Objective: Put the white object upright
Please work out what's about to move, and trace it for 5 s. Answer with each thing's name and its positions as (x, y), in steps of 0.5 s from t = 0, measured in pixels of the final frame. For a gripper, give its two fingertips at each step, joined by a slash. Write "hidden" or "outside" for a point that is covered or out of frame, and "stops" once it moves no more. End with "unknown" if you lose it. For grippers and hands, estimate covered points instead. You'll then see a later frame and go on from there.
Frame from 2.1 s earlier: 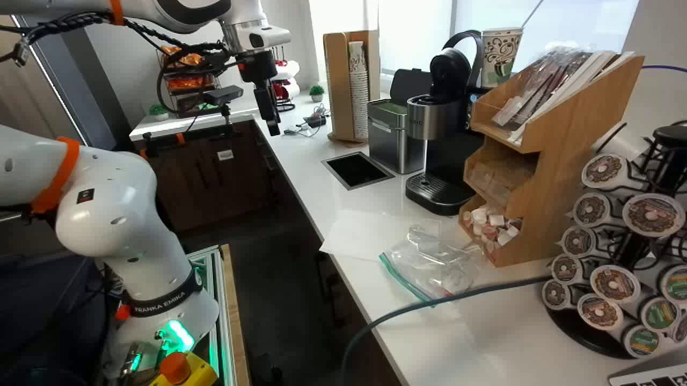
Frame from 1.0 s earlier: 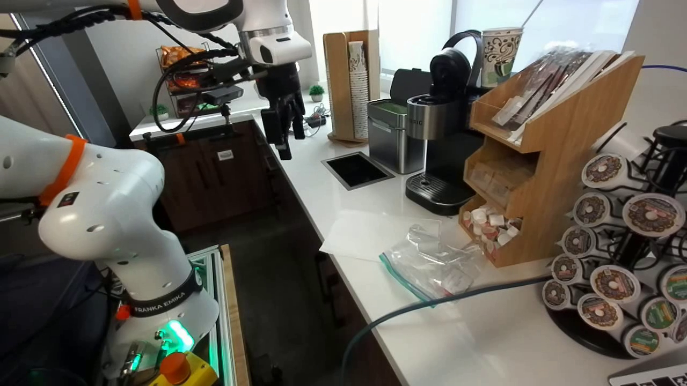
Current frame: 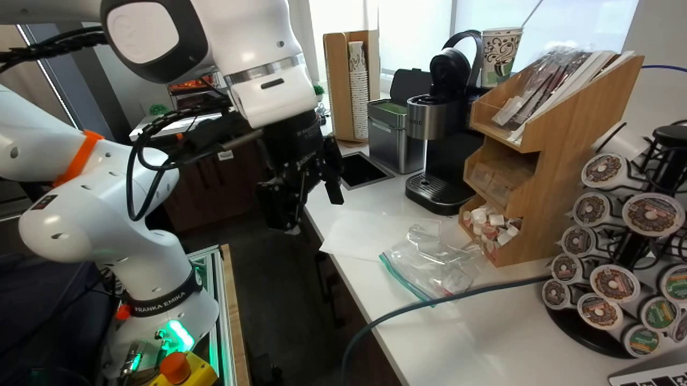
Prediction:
gripper: (306, 244)/(337, 207) (310, 255)/(340, 217) (337, 322)/(357, 261) (375, 355)/(388, 284) (381, 360)/(394, 288) outside/(427, 323) outside/(465, 355) outside/(479, 369) outside/(480, 372) outside outside

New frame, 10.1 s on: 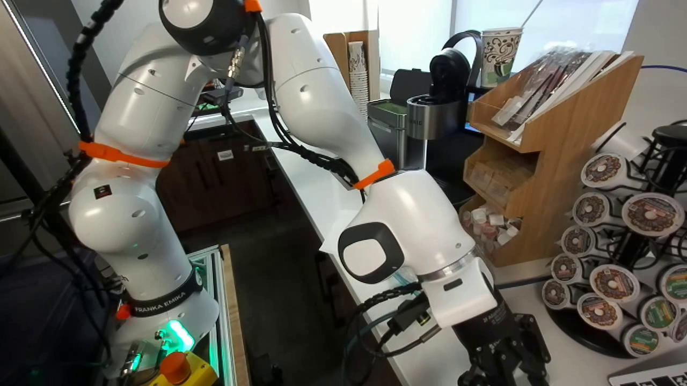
gripper: outside outside outside outside outside outside/(555, 377) outside/(564, 374) outside/(548, 375) outside/(526, 380) outside/(528, 381) outside/(533, 382)

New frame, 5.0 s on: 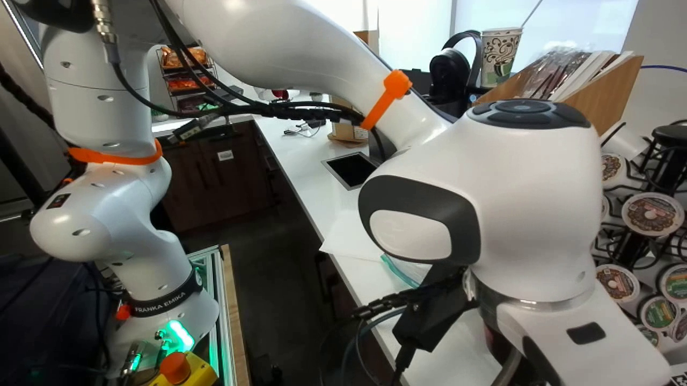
gripper: outside/(533, 382) outside outside outside outside outside outside outside outside outside outside

